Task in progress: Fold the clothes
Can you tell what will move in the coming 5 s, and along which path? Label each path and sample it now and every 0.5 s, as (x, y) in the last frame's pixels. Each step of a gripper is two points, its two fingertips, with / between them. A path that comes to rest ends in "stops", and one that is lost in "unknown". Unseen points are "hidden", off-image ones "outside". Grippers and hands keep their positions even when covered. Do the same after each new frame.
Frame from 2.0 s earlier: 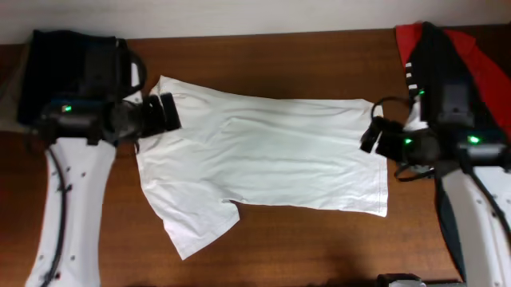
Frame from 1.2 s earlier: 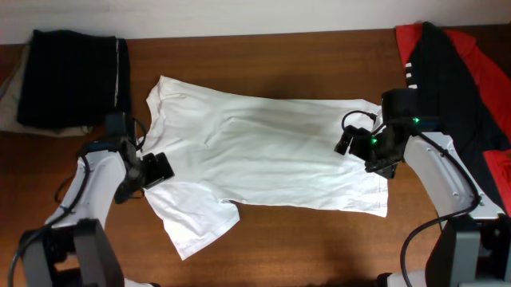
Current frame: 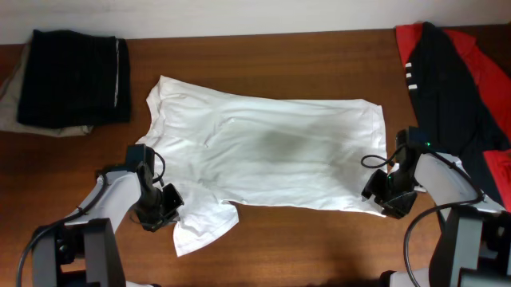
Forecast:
white t-shirt: (255, 156) (257, 140) (259, 124) (259, 121) (259, 122) (259, 122) (259, 122) (263, 122) (263, 122) (259, 123) (255, 123)
robot's left gripper: (179, 220)/(179, 220) (178, 204)/(178, 204) (163, 106)/(163, 106) (147, 113)/(174, 97) (197, 100)/(197, 100) (164, 118)/(164, 118) (139, 108)/(171, 94) (177, 124)/(211, 117) stops
robot's right gripper: (364, 201)/(382, 213) (373, 188)/(373, 188) (372, 127)/(372, 127) (360, 107)/(383, 130) (355, 118)/(355, 118) (364, 131)/(364, 131) (369, 109)/(398, 130) (389, 123)/(419, 140) (362, 126)/(381, 131) (384, 142)/(385, 143) (330, 108)/(331, 109)

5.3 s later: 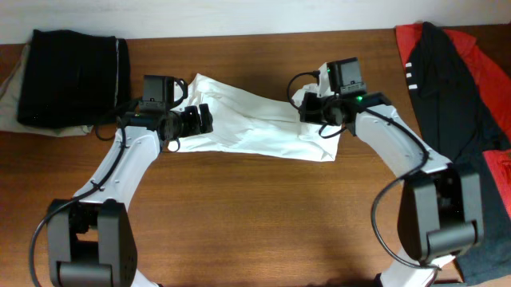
white t-shirt: (252, 124) (252, 124) (252, 124) (252, 124) (252, 124) (253, 124) (254, 124) (254, 123) (252, 123) (229, 121) (242, 122)
robot's left gripper: (177, 125)/(211, 118) (177, 126)/(211, 119) (177, 127)/(211, 120) (177, 127)/(211, 120) (177, 128)/(211, 121) (147, 125)/(180, 115) (161, 121)/(189, 113) (179, 117)/(202, 112) (194, 118)/(194, 118) (161, 100)/(161, 100) (254, 111)/(254, 111)
robot's right gripper: (301, 110)/(301, 110) (293, 109)/(312, 114) (280, 125)/(280, 125) (284, 110)/(285, 111) (308, 132)/(309, 132) (372, 104)/(390, 124) (392, 106)/(408, 131) stops

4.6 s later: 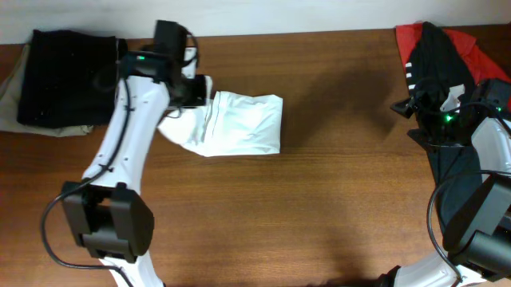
white t-shirt: (223, 120) (244, 122) (248, 122) (250, 122) (256, 121) (257, 120) (258, 120) (260, 118) (263, 116) stops
robot's left gripper: (192, 100)/(192, 100) (261, 108)/(261, 108) (254, 102)/(268, 104) (265, 109)/(282, 111) (291, 104)/(296, 106) (291, 117)/(319, 125) (265, 102)/(294, 106) (282, 115)/(310, 120) (287, 112)/(315, 118) (290, 91)/(322, 101) (203, 96)/(229, 89)

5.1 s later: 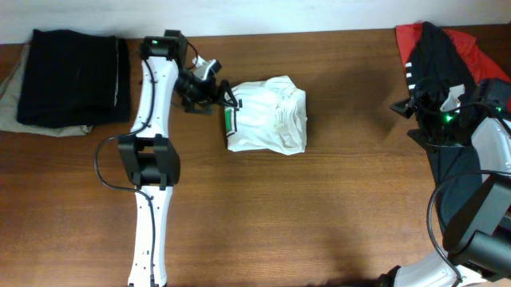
white t-shirt: (266, 116) (254, 107) (232, 95) (144, 69) (98, 65) (70, 65) stops
robot's left gripper: (214, 109)/(238, 102) (248, 118)/(260, 116) (205, 103)/(206, 103) (123, 77)/(124, 77) (69, 64)/(70, 64) (15, 84)/(50, 75) (66, 91)/(66, 91) (83, 28)/(117, 20) (120, 32)/(154, 27) stops
robot's right gripper: (392, 107)/(408, 132) (392, 107)/(408, 132) (392, 107)/(408, 132) (392, 107)/(408, 132) (392, 107)/(408, 132) (392, 107)/(408, 132) (392, 106)/(408, 131) (392, 105)/(406, 130) (404, 103)/(419, 121) (387, 118)/(423, 130) (364, 162)/(406, 155)

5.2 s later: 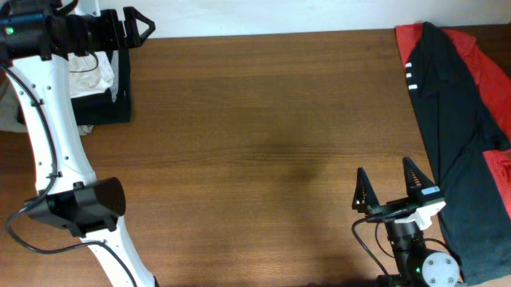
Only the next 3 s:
robot's left gripper: (120, 32)/(154, 27) (120, 33)/(154, 27) (120, 33)/(154, 27) (134, 34)/(167, 29) (192, 145)/(230, 162) (159, 170)/(203, 185) (130, 182)/(174, 183)
robot's right gripper: (361, 168)/(403, 158) (354, 174)/(393, 170) stops

